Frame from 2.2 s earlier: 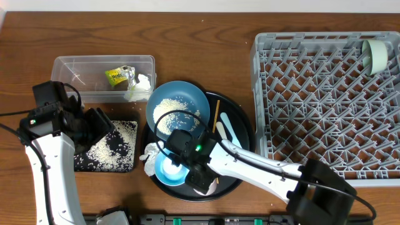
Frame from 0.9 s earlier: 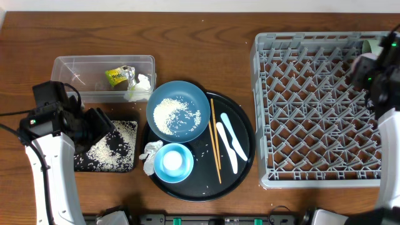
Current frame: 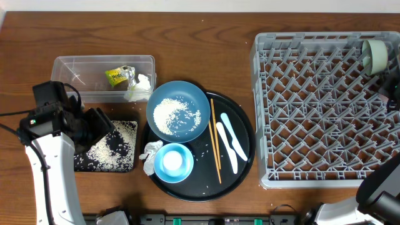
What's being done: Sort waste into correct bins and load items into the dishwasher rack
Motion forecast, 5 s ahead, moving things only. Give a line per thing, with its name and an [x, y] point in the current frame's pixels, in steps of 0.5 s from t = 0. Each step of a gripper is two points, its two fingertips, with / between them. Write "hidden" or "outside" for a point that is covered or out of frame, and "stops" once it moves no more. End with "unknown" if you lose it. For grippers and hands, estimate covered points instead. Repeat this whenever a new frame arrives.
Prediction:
pink cup: [389, 94] [387, 95] [384, 95] [383, 95] [381, 93] [379, 93] [379, 93] [378, 94] [378, 96] [377, 98] hidden
robot's right gripper: [393, 84]/outside [397, 82]/outside [389, 84]/outside [386, 85]/outside [385, 84]/outside [382, 82]/[398, 92] [383, 83]/[399, 92] [381, 84]/[399, 94] [377, 82]/outside [363, 79]/[394, 94] [267, 90]/[296, 85]

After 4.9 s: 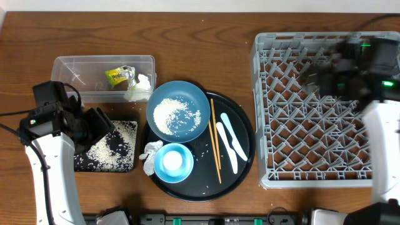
light blue cup: [173, 161] [173, 161] [173, 161] hidden hidden hidden hidden hidden [175, 136] hidden [392, 113]
robot's right gripper: [300, 77]/[330, 79] [202, 128]/[223, 106] [176, 166]/[191, 142] [168, 173]/[181, 149] [166, 169]/[179, 147] [165, 173]/[178, 151] [166, 171]/[175, 155] [166, 169]/[175, 153] [209, 114]/[224, 102] [339, 75]/[360, 79] [399, 100]/outside

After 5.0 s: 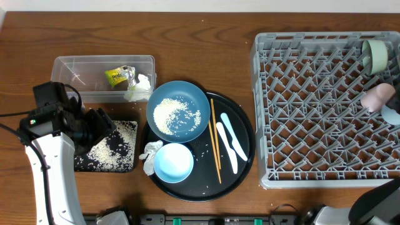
light blue cup: [392, 113] [392, 122] [394, 118] [394, 116] [388, 124] [383, 126] stops
robot's right gripper: [399, 100]/outside outside outside outside [393, 112]/outside [391, 110]/outside [379, 98]/[398, 112] [286, 88]/[307, 88] [212, 130]/[228, 120] [189, 156]/[204, 145] [185, 160]/[194, 155]

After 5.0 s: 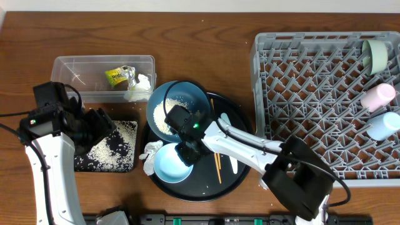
small light blue bowl: [173, 163] [179, 166] [212, 113] [290, 63] [366, 27] [368, 42] [366, 48] [366, 49] [364, 50] [354, 57] [344, 65]
robot's right gripper: [185, 160]/[194, 155] [194, 158]/[194, 158] [220, 111]/[220, 111] [330, 35]/[330, 35] [396, 37]/[396, 37] [390, 46]/[390, 46] [381, 55]/[381, 55] [386, 47]/[386, 47] [380, 50]/[380, 50] [370, 51]/[375, 51] [341, 64]/[356, 61]

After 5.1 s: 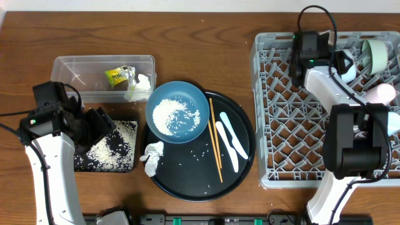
large dark blue bowl: [177, 112] [177, 112] [177, 112] [177, 112] [175, 113] [173, 114] [169, 116] [164, 118] [151, 117] [127, 121] [115, 123]
portion of white rice: [171, 115] [171, 115] [171, 115] [171, 115] [167, 116] [164, 116] [161, 119] [159, 123] hidden [128, 139] [116, 140]
wooden chopstick: [216, 134] [216, 134] [216, 134] [216, 134] [216, 133] [215, 132] [212, 131] [209, 129] stops
wooden chopstick: [214, 149] [214, 149] [214, 149] [214, 149] [214, 148] [214, 147] [210, 145] [204, 143] stops
white plastic knife: [227, 148] [227, 148] [227, 148] [227, 148] [227, 147] [227, 146] [225, 143] [222, 141] stops
light blue plastic knife: [234, 136] [234, 136] [234, 136] [234, 136] [233, 135] [232, 134] [230, 132] [227, 130] stops
robot's left gripper: [94, 140]/[113, 124] [94, 140]/[113, 124] [97, 137]/[117, 121] [153, 107]/[176, 106] [193, 124]/[214, 130] [195, 127]/[208, 131] [195, 129]/[196, 129] [195, 128]/[196, 128] [180, 121]/[180, 121] [156, 113]/[156, 113] [129, 110]/[130, 110]
robot's right gripper: [335, 67]/[351, 63] [319, 69]/[341, 68] [298, 79]/[329, 78] [284, 89]/[313, 88] [283, 93]/[311, 92] [283, 93]/[311, 92] [283, 94]/[311, 93] [283, 95]/[311, 94] stops

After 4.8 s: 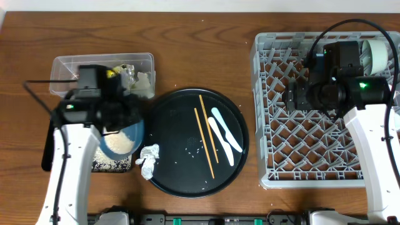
large dark blue bowl: [119, 125] [109, 119] [101, 114] [100, 110] [99, 106] [101, 112] [100, 113] [104, 109] [127, 103] [158, 109] [175, 117]
portion of white rice: [119, 142] [111, 136] [105, 133] [106, 139] [107, 145] stops
robot's left gripper: [140, 112]/[141, 112] [116, 106]/[117, 105] [104, 99]/[104, 99] [93, 94]/[93, 93] [91, 93]/[91, 93] [93, 97]/[93, 97] [93, 98]/[93, 97] [96, 95]/[96, 95] [135, 93]/[135, 93] [183, 106]/[183, 106] [206, 119]/[207, 119]

